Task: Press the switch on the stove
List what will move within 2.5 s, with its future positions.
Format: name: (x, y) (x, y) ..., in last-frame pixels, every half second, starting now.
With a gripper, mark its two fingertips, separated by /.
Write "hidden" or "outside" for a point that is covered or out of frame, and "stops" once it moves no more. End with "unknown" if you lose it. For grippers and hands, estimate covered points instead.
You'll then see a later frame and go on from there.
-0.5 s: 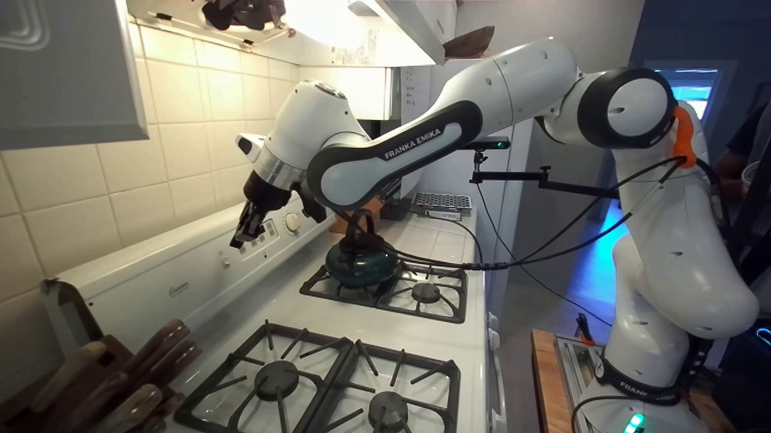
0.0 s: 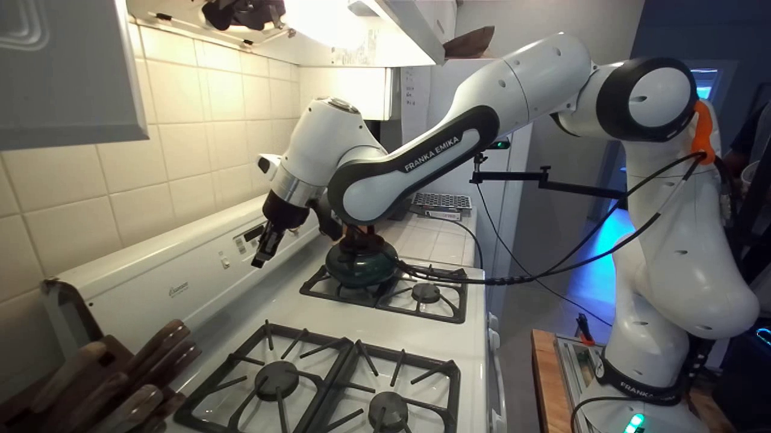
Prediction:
gripper: (256, 264)/(256, 264) (275, 267)/(275, 267) (298, 272)/(298, 272) (322, 278)/(322, 278) (343, 276)/(342, 279) (348, 272)/(343, 282)

